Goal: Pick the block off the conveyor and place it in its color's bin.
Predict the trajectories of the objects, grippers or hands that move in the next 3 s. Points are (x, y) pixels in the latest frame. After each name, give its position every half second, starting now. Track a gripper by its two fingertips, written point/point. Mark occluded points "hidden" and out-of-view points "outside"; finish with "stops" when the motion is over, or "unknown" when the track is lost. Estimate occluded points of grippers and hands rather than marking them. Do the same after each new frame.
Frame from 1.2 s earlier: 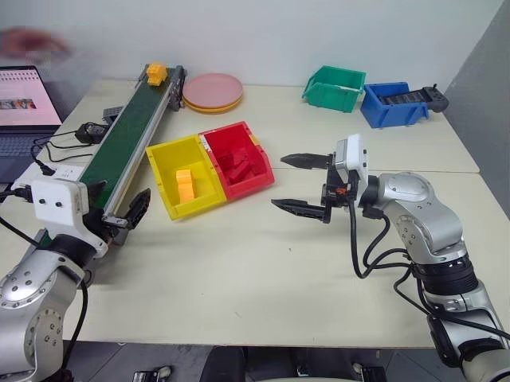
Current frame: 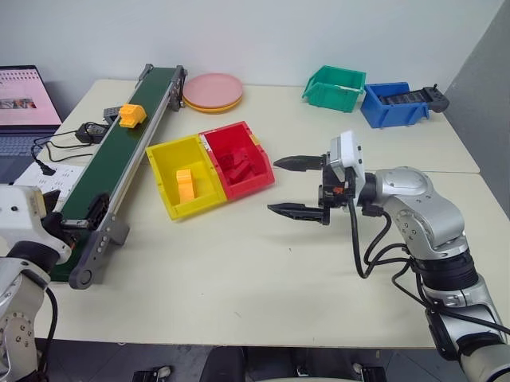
yellow-orange toy block: (132, 115) (117, 139) (101, 167) (79, 201) (73, 208) (128, 174) (178, 173)
left gripper: (60, 190)/(106, 194) (62, 190)/(107, 194) (63, 196)/(105, 198) (61, 206)/(99, 207) (62, 200)/(98, 200) (119, 165)/(151, 168) (161, 145)/(189, 152)
right gripper: (273, 164)/(267, 206) (271, 167)/(265, 210) (268, 177)/(266, 223) (266, 186)/(268, 235) (266, 187)/(269, 236) (276, 180)/(274, 226) (286, 170)/(280, 215)

